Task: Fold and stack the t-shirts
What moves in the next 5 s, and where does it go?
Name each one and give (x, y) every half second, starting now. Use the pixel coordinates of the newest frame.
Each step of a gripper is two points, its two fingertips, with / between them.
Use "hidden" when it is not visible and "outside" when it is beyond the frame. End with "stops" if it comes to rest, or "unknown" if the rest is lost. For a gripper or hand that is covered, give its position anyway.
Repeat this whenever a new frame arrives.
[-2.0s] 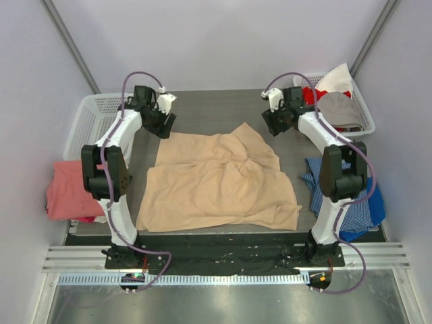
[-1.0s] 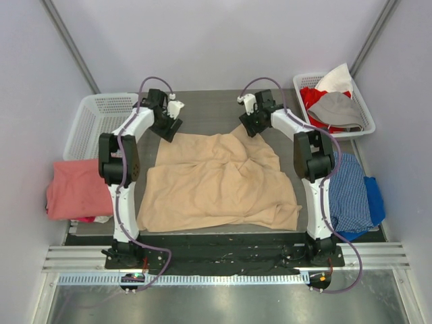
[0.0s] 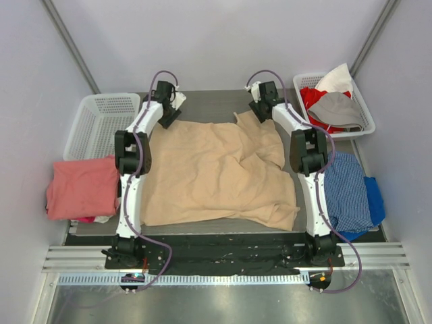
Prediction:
tan t-shirt: (217, 171) (217, 164) (217, 162) (217, 161) (217, 161) (217, 161) (218, 159) (222, 153) stops
robot's left gripper: (155, 119)/(165, 127) (152, 112)/(161, 119) (152, 109)/(162, 116) (153, 110)/(162, 117) (153, 114)/(163, 121) (153, 117)/(163, 124) (153, 116)/(163, 123) (154, 107)/(163, 114) (152, 106)/(162, 114) (142, 91)/(159, 102) (140, 145)/(157, 159)
robot's right gripper: (263, 118)/(273, 112) (269, 110)/(279, 103) (271, 103)/(280, 96) (273, 106)/(283, 100) (270, 107)/(281, 102) (262, 125)/(273, 120) (262, 117)/(272, 112) (264, 109)/(274, 104) (265, 111)/(277, 104) (268, 106)/(284, 97) (275, 176)/(289, 161)

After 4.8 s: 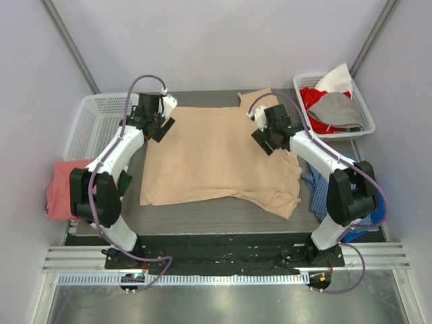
robot's left gripper: (140, 121)/(157, 133) (138, 155)/(156, 169) (142, 166)/(157, 181) (142, 166)/(156, 181) (141, 168)/(155, 184) (141, 171)/(154, 186) (139, 172)/(153, 187) (140, 193)/(149, 210) (146, 199)/(152, 213) (144, 198)/(150, 209) (147, 200)/(148, 202)
robot's right gripper: (269, 147)/(282, 136) (271, 181)/(283, 168) (272, 198)/(279, 184) (266, 210)/(271, 195) (264, 210)/(268, 197) (263, 204)/(265, 199) (265, 201)/(265, 201) (265, 201)/(265, 201) (266, 199)/(266, 199) stops

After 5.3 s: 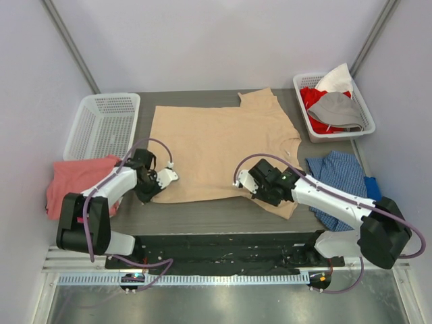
tan t-shirt: (223, 152) (225, 149) (227, 146) (228, 142) (228, 139) stops
robot's left gripper: (149, 201)/(149, 201) (148, 192)/(148, 192) (151, 170)/(151, 170) (152, 160)/(152, 160) (154, 152)/(154, 152) (155, 148)/(155, 148) (156, 146)/(156, 146) (154, 156)/(154, 156) (153, 156)/(153, 156) (154, 151)/(155, 152) (154, 152)/(154, 152)
robot's right gripper: (271, 199)/(271, 199) (273, 183)/(273, 183) (269, 165)/(269, 165) (269, 148)/(269, 148) (268, 141)/(268, 141) (268, 133)/(268, 133) (267, 139)/(267, 139) (267, 139)/(267, 139) (267, 137)/(267, 137) (266, 133)/(266, 133) (261, 132)/(261, 132)

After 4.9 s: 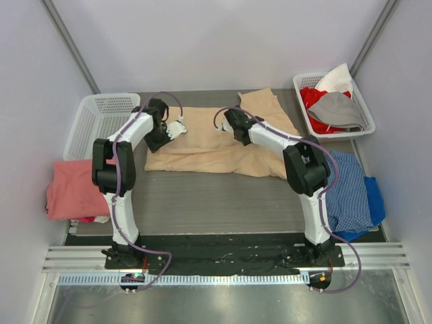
robot's left gripper: (154, 152)/(155, 152) (154, 151)/(155, 153) (149, 146)/(155, 155) (142, 129)/(154, 142) (142, 133)/(156, 146) (146, 138)/(160, 150) (151, 141)/(164, 153) (150, 136)/(163, 148) stops
robot's right gripper: (261, 133)/(261, 133) (259, 129)/(259, 129) (261, 129)/(261, 129) (262, 126)/(262, 126) (264, 131)/(264, 131) (265, 132)/(265, 132) (267, 134)/(267, 134) (267, 134)/(267, 134) (267, 133)/(267, 133) (267, 127)/(267, 127) (264, 121)/(264, 121)

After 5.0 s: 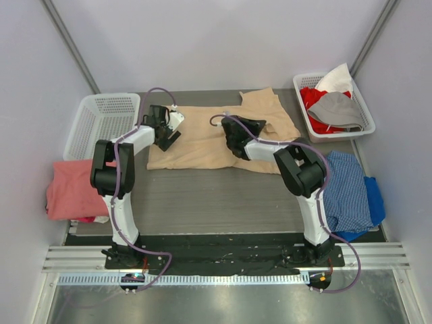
tan t-shirt: (228, 135) (228, 135) (228, 136) (228, 136) (228, 136) (228, 136) (228, 139) (227, 151) (226, 161) stops
robot's left gripper: (152, 134)/(165, 146) (152, 135)/(164, 146) (151, 137)/(164, 148) (150, 137)/(163, 149) (150, 141)/(164, 153) (152, 141)/(165, 153) (151, 143)/(163, 155) (146, 155)/(158, 168) (142, 170)/(153, 184) (141, 171)/(153, 185) (143, 156)/(158, 168)
robot's right gripper: (265, 121)/(265, 121) (263, 128)/(264, 122) (272, 122)/(278, 113) (288, 147)/(298, 138) (280, 158)/(291, 150) (284, 163)/(294, 155) (282, 166)/(291, 158) (283, 181)/(290, 170) (284, 196)/(290, 184) (283, 199)/(289, 185) (281, 166)/(289, 156)

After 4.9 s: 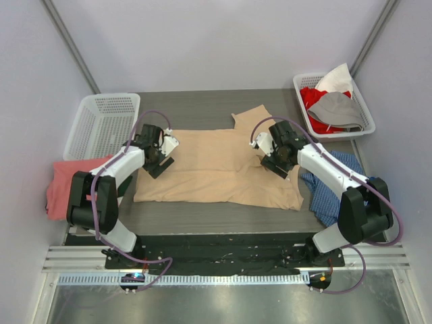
robot's left gripper: (142, 161)/(155, 174) (146, 154)/(161, 165) stops
robot's right gripper: (282, 174)/(291, 160) (277, 164)/(282, 159) (274, 166)/(279, 160) (273, 167)/(278, 162) (274, 166)/(274, 166) (277, 163)/(277, 163) (278, 152)/(278, 152) (274, 149)/(274, 149) (276, 145)/(276, 145) (275, 145)/(280, 140) (275, 145)/(284, 137)

